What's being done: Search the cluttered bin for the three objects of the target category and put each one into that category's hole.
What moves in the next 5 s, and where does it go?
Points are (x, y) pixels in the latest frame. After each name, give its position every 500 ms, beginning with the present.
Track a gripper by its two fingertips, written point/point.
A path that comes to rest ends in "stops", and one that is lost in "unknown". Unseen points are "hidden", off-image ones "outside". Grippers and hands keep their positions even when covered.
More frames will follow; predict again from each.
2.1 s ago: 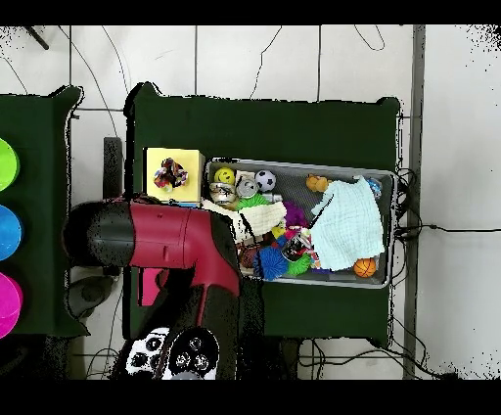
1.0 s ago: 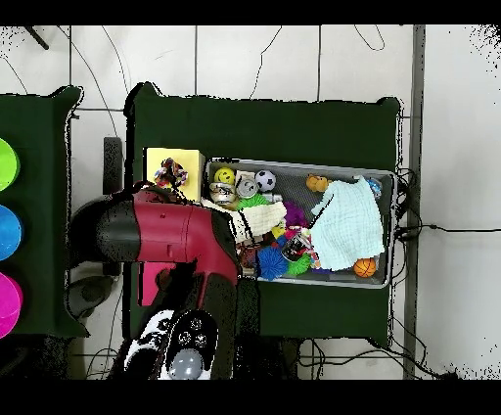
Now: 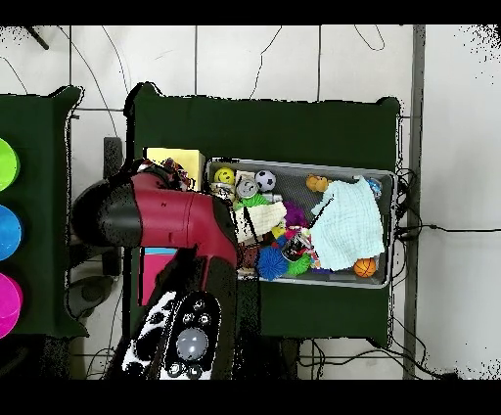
gripper: (177, 167)/(177, 167) (173, 148)/(173, 148) (176, 146)/(176, 146) (187, 152)/(187, 152) (193, 155)/(193, 155) (193, 158)/(193, 158) (187, 168)/(187, 168) (182, 180)/(182, 180) (176, 182)/(176, 182) (179, 179)/(179, 179) (181, 175)/(181, 175)

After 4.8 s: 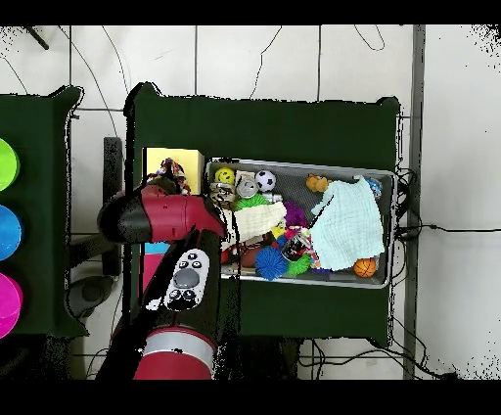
gripper: (180, 177)/(180, 177) (180, 175)/(180, 175) (176, 181)/(176, 181) (173, 188)/(173, 188) (176, 187)/(176, 187) (174, 181)/(174, 181) (173, 172)/(173, 172) (180, 165)/(180, 165) (184, 161)/(184, 161) (182, 161)/(182, 161) (176, 175)/(176, 175)

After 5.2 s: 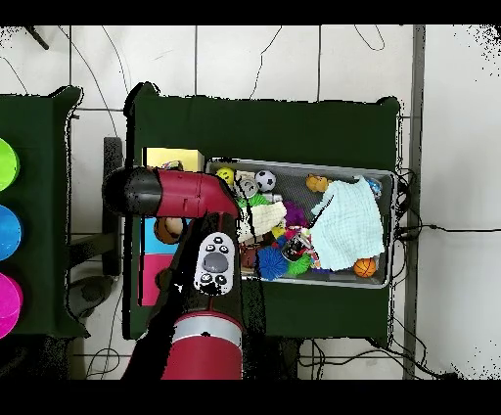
gripper: (173, 181)/(173, 181) (173, 182)/(173, 182) (173, 182)/(173, 182) (172, 183)/(172, 183) (168, 191)/(168, 191) (167, 194)/(167, 194) (161, 205)/(161, 205) (152, 206)/(152, 206) (154, 179)/(154, 179) (159, 170)/(159, 170) (168, 171)/(168, 171)

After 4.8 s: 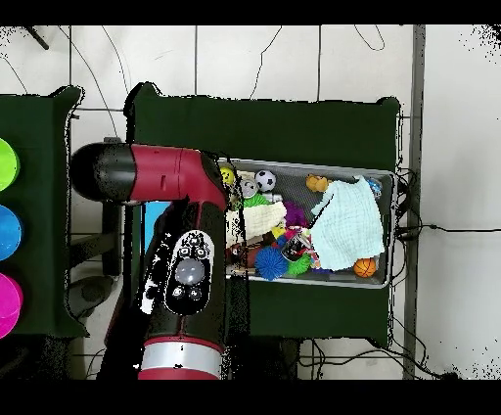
gripper: (164, 172)/(164, 172) (172, 166)/(172, 166) (175, 161)/(175, 161) (180, 166)/(180, 166) (179, 167)/(179, 167) (181, 168)/(181, 168) (184, 168)/(184, 168) (185, 171)/(185, 171) (180, 175)/(180, 175) (176, 174)/(176, 174) (205, 164)/(205, 164)

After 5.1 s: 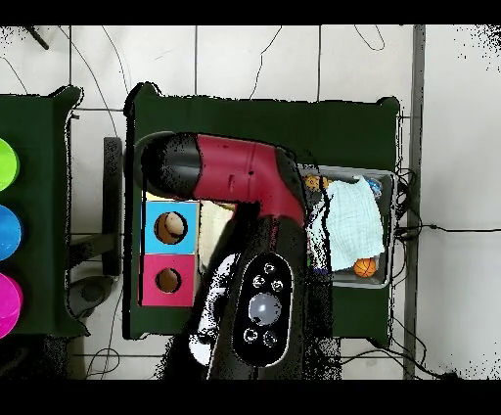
gripper: (224, 158)/(224, 158) (270, 144)/(270, 144) (280, 144)/(280, 144) (259, 142)/(259, 142) (255, 150)/(255, 150) (262, 153)/(262, 153) (266, 160)/(266, 160) (254, 158)/(271, 160) (254, 155)/(273, 158) (267, 151)/(285, 154) (281, 150)/(299, 154)

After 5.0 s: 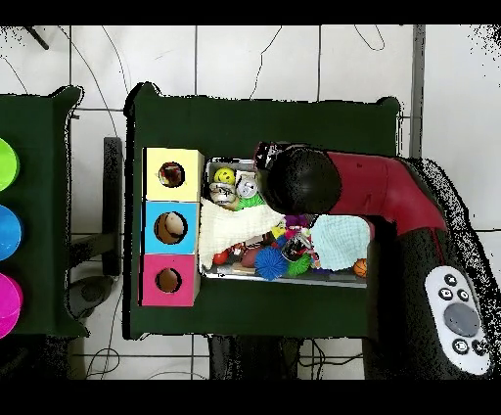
gripper: (277, 150)/(296, 154) (291, 150)/(310, 154) (309, 161)/(326, 163) (315, 172)/(331, 174) (318, 181)/(334, 182) (331, 192)/(347, 192) (355, 203)/(371, 202) (352, 197)/(368, 196) (324, 201)/(339, 198) (324, 208)/(324, 208) (327, 212)/(327, 212)

